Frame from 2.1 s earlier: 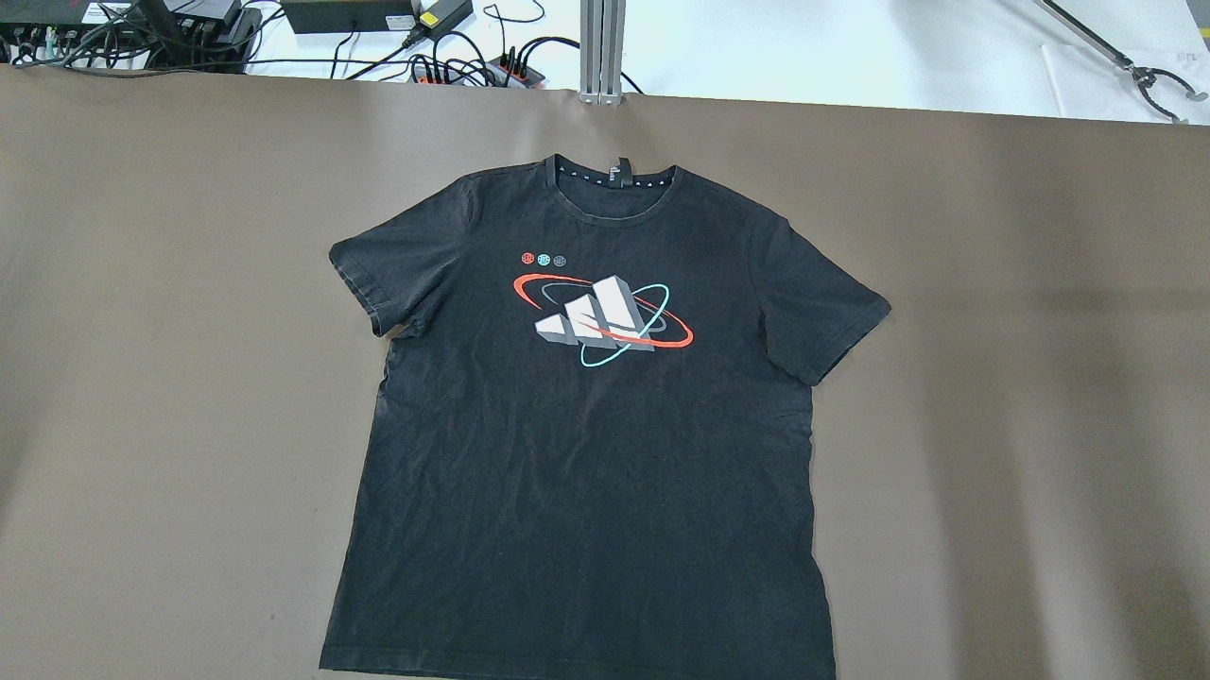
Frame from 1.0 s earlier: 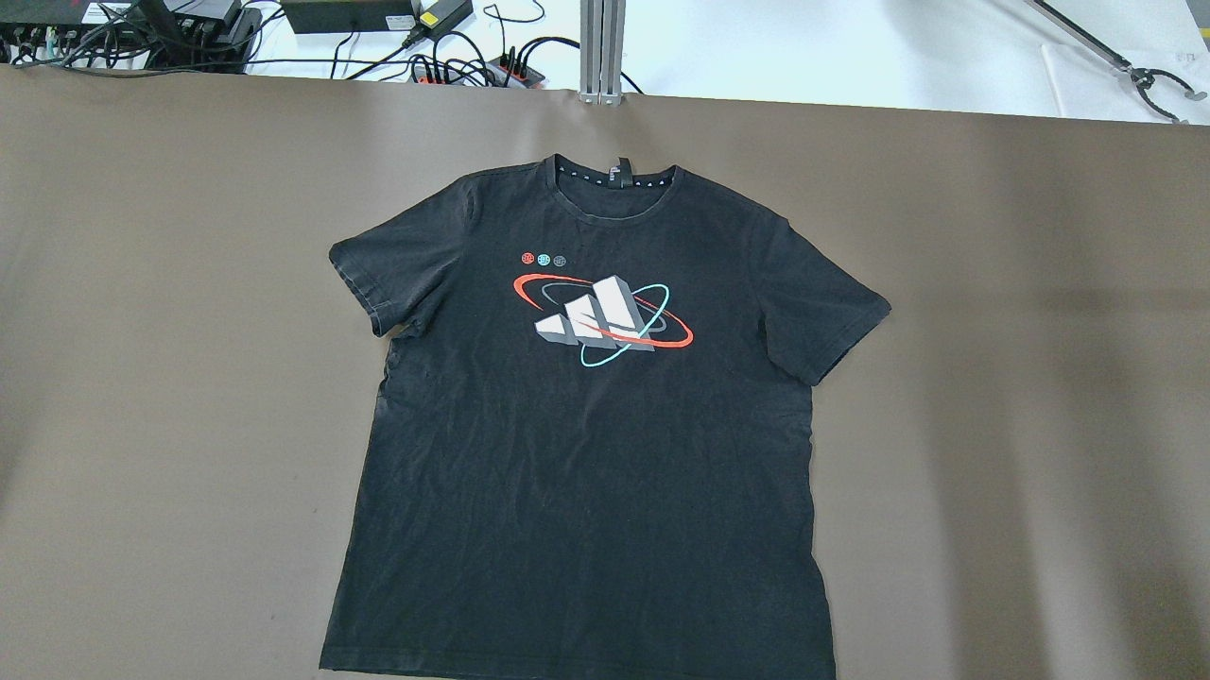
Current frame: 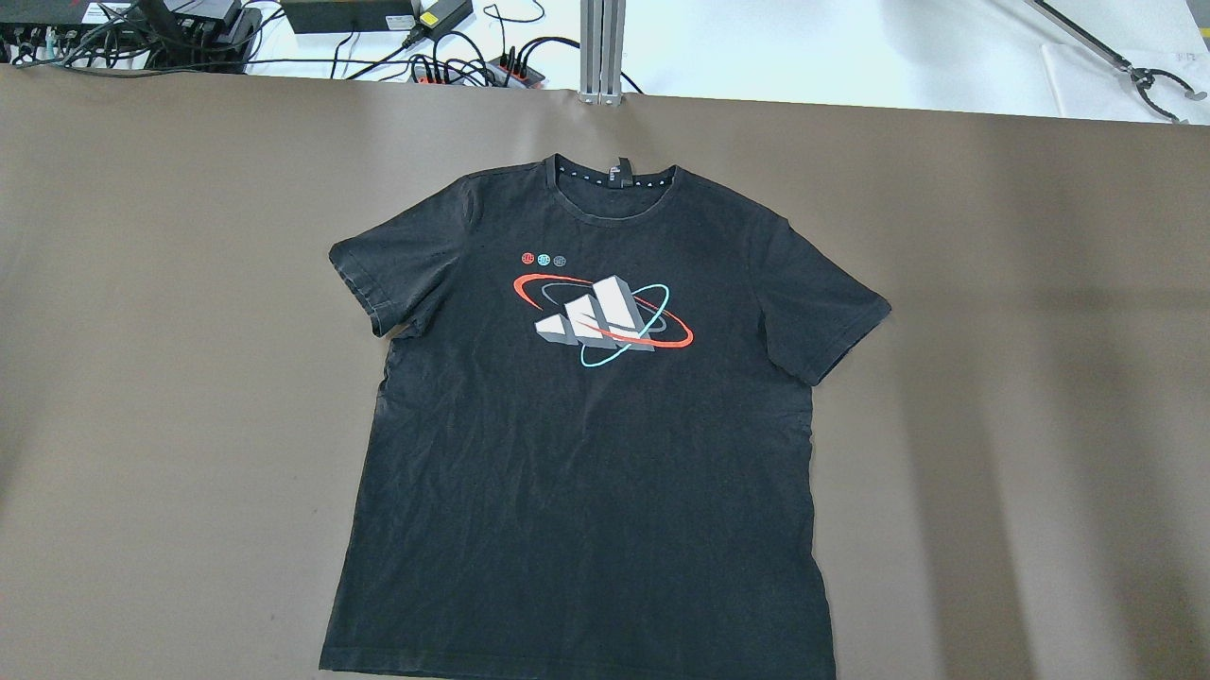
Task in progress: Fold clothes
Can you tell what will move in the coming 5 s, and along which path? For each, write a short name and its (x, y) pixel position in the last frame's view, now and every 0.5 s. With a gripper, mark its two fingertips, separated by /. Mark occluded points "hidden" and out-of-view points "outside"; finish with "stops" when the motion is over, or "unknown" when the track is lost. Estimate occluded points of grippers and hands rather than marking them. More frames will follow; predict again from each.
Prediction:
robot's right gripper: outside (1082, 235)/(1150, 217) (939, 261)/(998, 253) (896, 290)/(945, 283) (886, 311)/(930, 304) (883, 314)/(921, 307) (887, 311)/(907, 307) (880, 299)/(881, 299) (868, 294)/(868, 294) (882, 308)/(901, 304) (881, 309)/(904, 305)

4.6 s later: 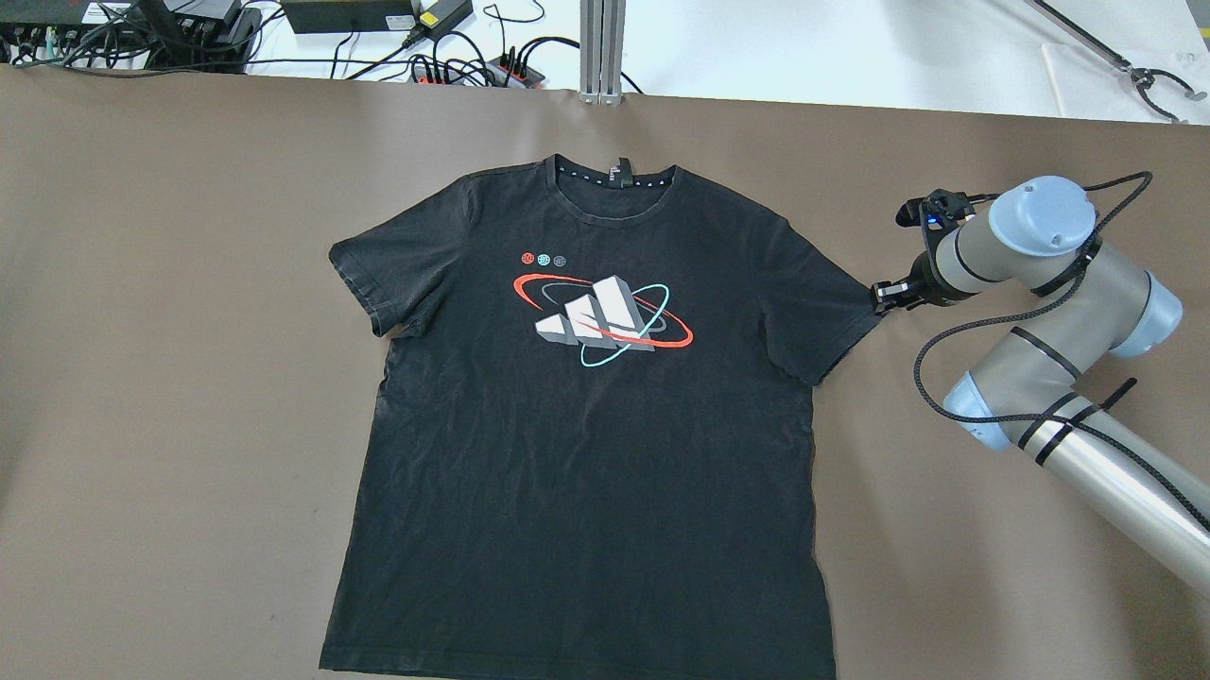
robot's right gripper: (879, 309)/(908, 304) (889, 304)/(889, 304) (868, 291)/(869, 291) (799, 303)/(799, 303) (749, 290)/(750, 290) (720, 279)/(720, 279) (713, 283)/(714, 283) (713, 282)/(713, 282) (705, 285)/(718, 285) (722, 303)/(778, 306) (739, 323)/(799, 326)

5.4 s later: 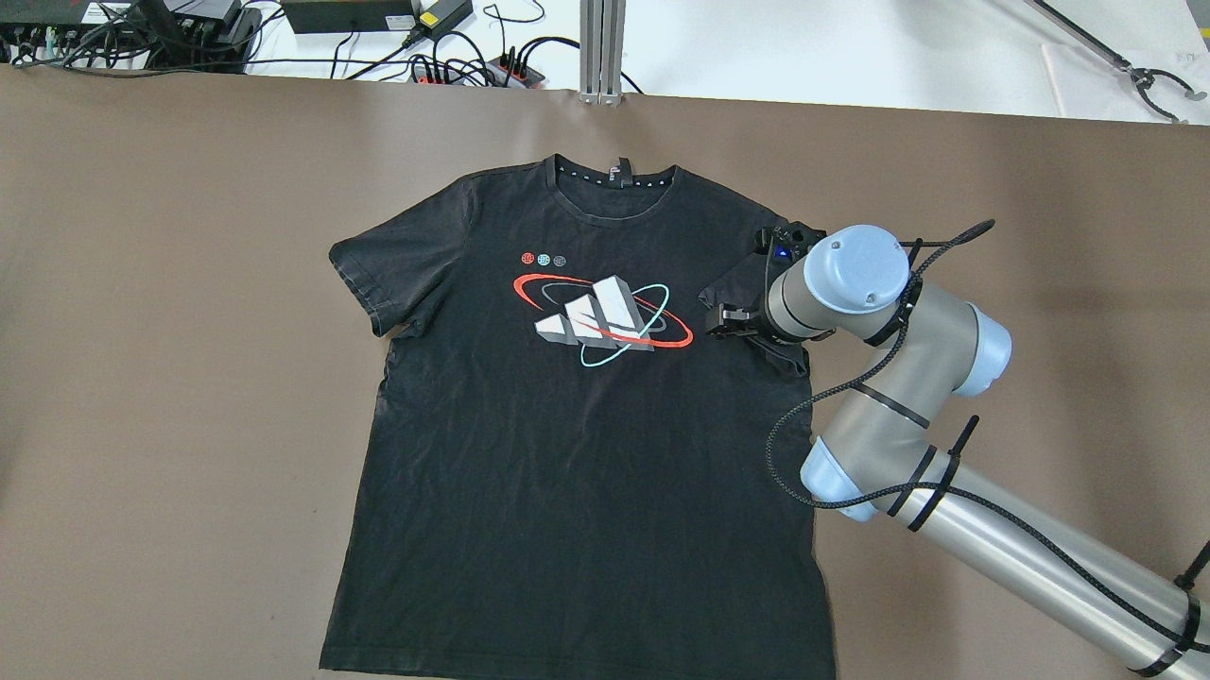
robot's left gripper: outside outside outside outside outside (40, 200)/(99, 214) (246, 212)/(278, 221) (297, 236)/(321, 243) (330, 255)/(351, 260) (335, 255)/(351, 260) (353, 246)/(354, 246)
robot's right gripper: (723, 336)/(783, 339) (739, 364)/(799, 368) (734, 376)/(795, 379) (750, 401)/(813, 405) (774, 419)/(841, 424) (770, 423)/(836, 426) (767, 416)/(833, 419) (761, 405)/(827, 408) stops

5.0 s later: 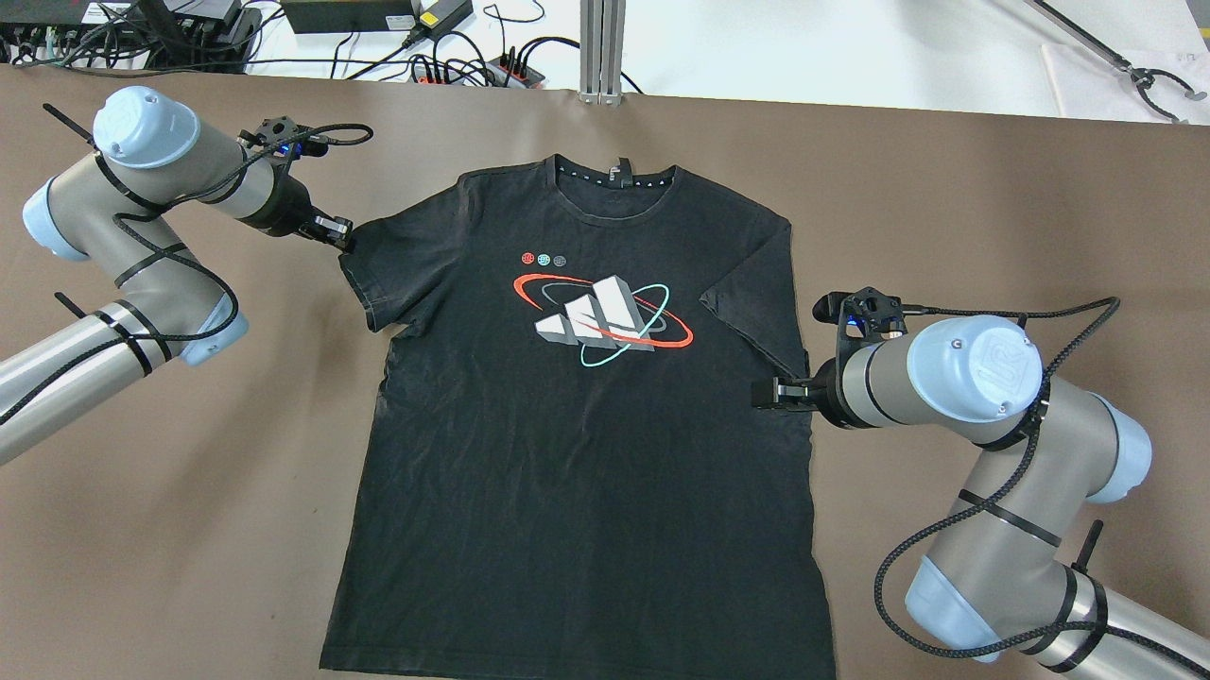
robot's left gripper: (353, 246)/(354, 246) (411, 247)/(412, 247) (474, 259)/(475, 259) (505, 266)/(506, 266) (512, 266)/(515, 265) (452, 274)/(501, 273) (424, 324)/(477, 325) (424, 342)/(477, 343) (417, 346)/(470, 347) (380, 367)/(434, 369) (357, 414)/(412, 408)
robot's right gripper: (765, 402)/(831, 405) (766, 403)/(832, 406) (769, 402)/(835, 405) (773, 403)/(838, 406) (775, 403)/(840, 406) (779, 403)/(844, 406) (778, 403)/(843, 407) (778, 403)/(843, 407) (777, 405)/(842, 409) (773, 406)/(838, 410) (785, 426)/(851, 444)

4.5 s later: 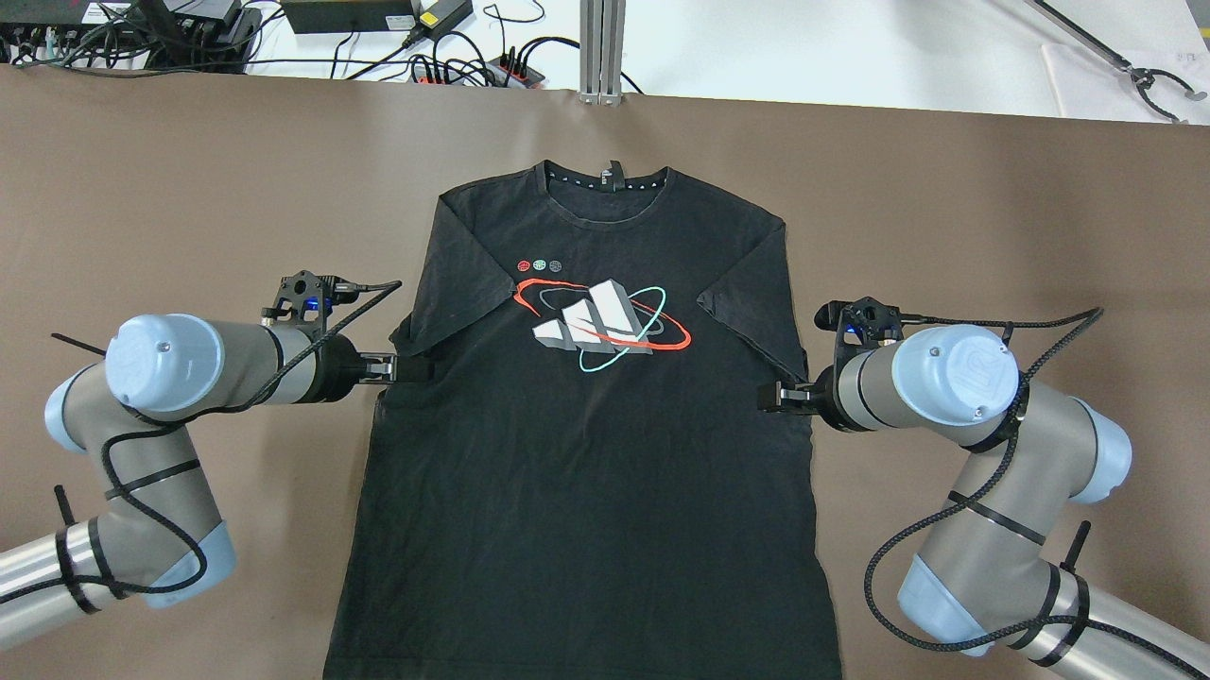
robot's left gripper: (377, 369)/(431, 371) (356, 415)/(411, 410) (325, 438)/(381, 430) (330, 442)/(388, 430) (350, 448)/(409, 436) (357, 448)/(418, 437) (358, 449)/(418, 437) (361, 462)/(420, 440) (372, 549)/(428, 527) (325, 632)/(378, 607) (318, 667)/(358, 646)
robot's right gripper: (773, 405)/(838, 410) (787, 431)/(852, 449) (801, 538)/(864, 562) (812, 623)/(862, 644) (819, 663)/outside (823, 678)/outside outside outside stops

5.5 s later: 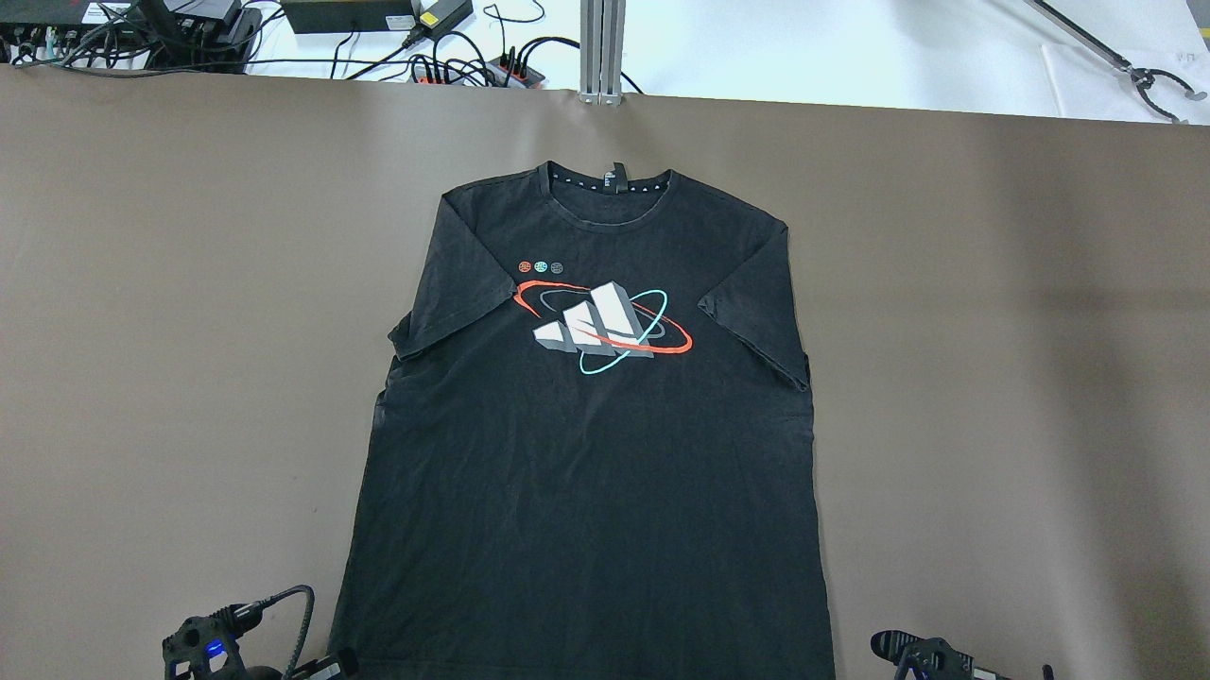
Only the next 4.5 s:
black printed T-shirt: (594, 438) (594, 438) (591, 443) (588, 447) (589, 446) (591, 432) (597, 381) (600, 344) (602, 325) (603, 316)
robot's left gripper: (320, 673)/(355, 656) (319, 672)/(351, 655) (327, 678)/(347, 668) outside outside (346, 572)/(348, 571) (362, 398)/(363, 398) (342, 307)/(344, 306) (356, 264)/(357, 263) (375, 237)/(377, 236)
robot's right gripper: outside outside outside outside outside (833, 599)/(835, 599) (856, 438)/(857, 438) (884, 331)/(885, 331) (865, 276)/(866, 277) (841, 246)/(842, 246)

